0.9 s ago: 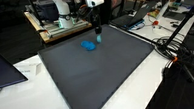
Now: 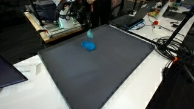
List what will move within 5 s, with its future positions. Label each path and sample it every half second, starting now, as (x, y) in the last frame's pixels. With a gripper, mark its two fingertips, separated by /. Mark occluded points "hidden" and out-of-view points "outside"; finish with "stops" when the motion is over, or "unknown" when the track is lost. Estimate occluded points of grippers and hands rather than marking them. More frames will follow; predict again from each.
teal measuring scoop: (89, 33) (91, 36) (91, 41) (91, 40) (90, 40) (88, 39) (87, 38) (92, 37) (95, 40) (97, 42) (99, 41)
gripper: (86, 27)/(87, 24) (87, 32)/(88, 28) (88, 37)/(88, 32) (88, 36)/(89, 31) (89, 35)/(91, 31) (89, 33)/(91, 30) (89, 32)/(92, 30) (94, 32)/(97, 29) (97, 33)/(101, 31) (100, 34)/(104, 34) (101, 34)/(104, 34)

